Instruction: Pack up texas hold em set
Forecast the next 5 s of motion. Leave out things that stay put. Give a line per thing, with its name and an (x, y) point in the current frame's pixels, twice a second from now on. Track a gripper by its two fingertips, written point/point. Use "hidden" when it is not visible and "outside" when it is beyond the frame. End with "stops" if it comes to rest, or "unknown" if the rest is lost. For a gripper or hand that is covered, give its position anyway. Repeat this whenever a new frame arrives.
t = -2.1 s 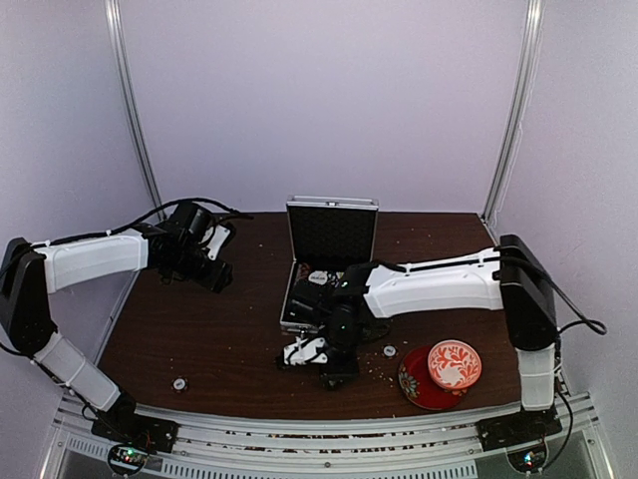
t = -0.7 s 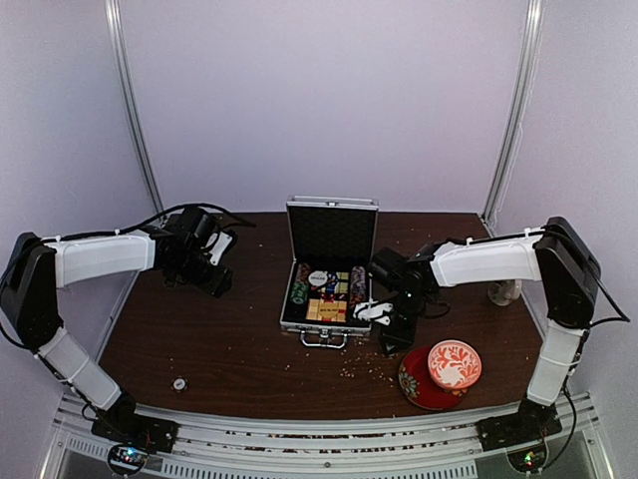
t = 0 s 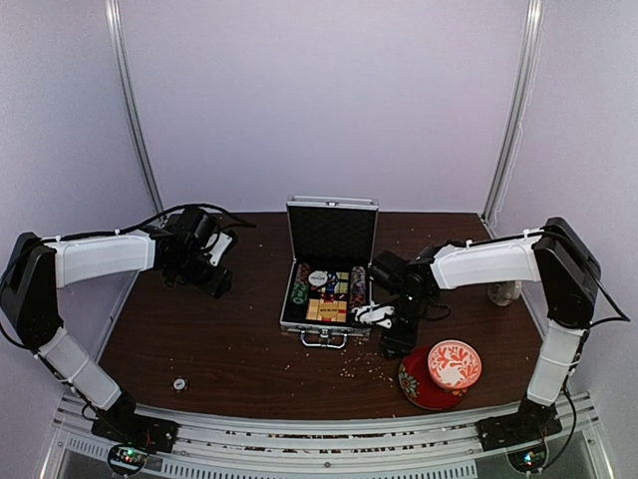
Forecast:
right gripper: (385, 357)/(395, 351) (386, 358)/(396, 352) (385, 357)/(395, 351) (379, 349)/(390, 343) (382, 354)/(393, 349) (384, 357)/(394, 351) (383, 359)/(394, 353) (383, 358)/(394, 352) (379, 348)/(388, 342) (369, 331)/(378, 324) (379, 346)/(390, 340)

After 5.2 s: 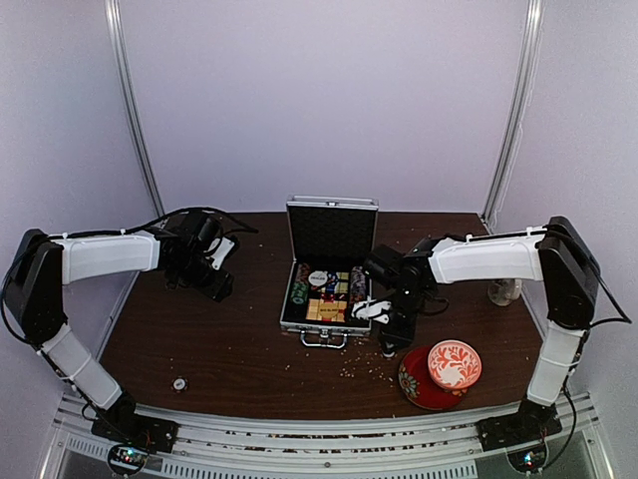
blue and white poker chip: (389, 351) hidden hidden hidden hidden hidden (389, 351) hidden hidden hidden (356, 319)
right gripper: (383, 351)/(394, 346) (384, 357)/(394, 351) (384, 359)/(394, 352) (383, 361)/(393, 353) (384, 360)/(393, 352) (384, 359)/(392, 350) (384, 358)/(392, 349) (365, 336)/(372, 327) (354, 322)/(361, 315) stops

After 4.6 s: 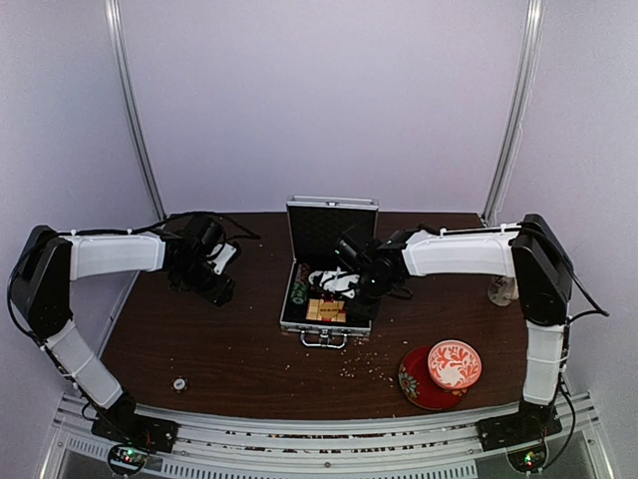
dark-rimmed white poker chip: (179, 384) (179, 384) (179, 384) (179, 384) (179, 384) (179, 384) (179, 384) (182, 386) (198, 384) hidden (319, 368)
left gripper: (219, 305)/(231, 296) (219, 305)/(231, 296) (219, 305)/(231, 296) (219, 305)/(231, 296) (214, 307)/(224, 302) (190, 356)/(198, 354) (172, 376)/(191, 375) (175, 388)/(191, 387) (221, 383)/(236, 384) (306, 374)/(316, 376) (275, 333)/(286, 330)
right gripper: (352, 321)/(360, 314) (351, 320)/(361, 314) (351, 322)/(363, 316) (351, 323)/(364, 317) (373, 312)/(388, 312) (374, 338)/(400, 338) (373, 339)/(402, 339) (373, 339)/(402, 339) (375, 337)/(404, 336) (382, 327)/(411, 327) (370, 332)/(398, 331)

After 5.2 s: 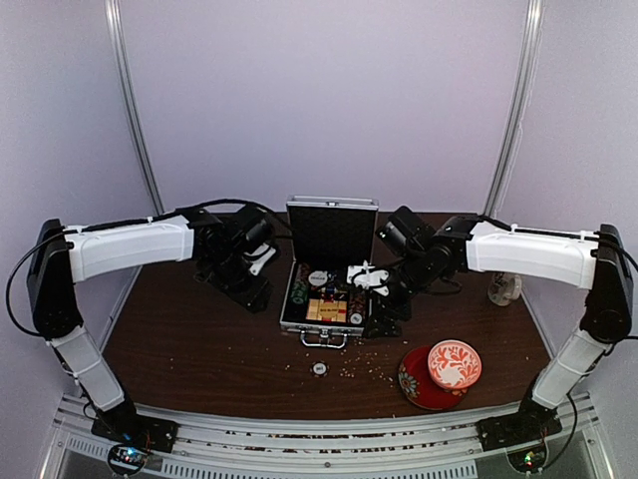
left gripper: (253, 311)/(265, 306) (229, 265)/(236, 251) (223, 261)/(234, 244) stops
right gripper: (364, 336)/(391, 334) (333, 366)/(350, 361) (317, 375)/(334, 370) (317, 376)/(329, 370) (317, 378)/(327, 370) (324, 370)/(332, 362) (357, 325)/(365, 318) (356, 315)/(364, 309) stops

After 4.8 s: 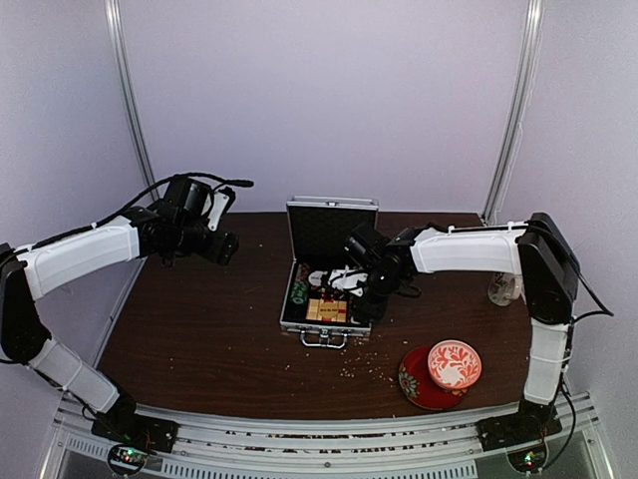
aluminum poker case: (329, 269) (329, 269) (329, 269) (329, 269) (329, 269) (329, 269) (327, 296) stops
left gripper: (225, 264)/(237, 245) (225, 265)/(237, 246) (222, 265)/(234, 246) (238, 234)/(244, 221) (262, 208)/(268, 201) (292, 194)/(295, 190) (285, 228)/(288, 224) (278, 305)/(283, 299) (313, 347)/(319, 342) (327, 349)/(334, 342) (337, 349)/(344, 340)
right gripper: (354, 319)/(362, 312) (353, 318)/(362, 312) (361, 318)/(373, 314) (389, 247)/(400, 251) (389, 215)/(399, 222) (378, 213)/(385, 221) (377, 238)/(391, 245) (374, 263)/(387, 267) (369, 280)/(381, 282) (357, 289)/(368, 291) (349, 295)/(359, 296)

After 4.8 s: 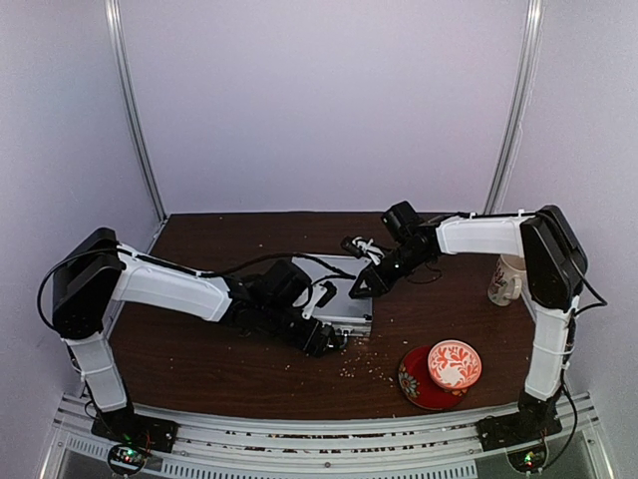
left gripper: (336, 348)/(343, 340) (339, 350)/(346, 340) (340, 346)/(345, 337) (334, 312)/(339, 306) (316, 327)/(321, 321) (316, 340)/(323, 333) (314, 344)/(322, 336) (311, 350)/(319, 343) (317, 332)/(323, 326) (322, 314)/(328, 309) (324, 292)/(329, 286)
right gripper: (349, 295)/(359, 296) (349, 294)/(358, 295) (348, 294)/(357, 295) (347, 294)/(357, 295) (346, 293)/(356, 294) (345, 292)/(355, 293) (344, 292)/(354, 293) (343, 291)/(353, 292) (355, 280)/(366, 282) (368, 268)/(380, 271) (386, 245)/(398, 250)

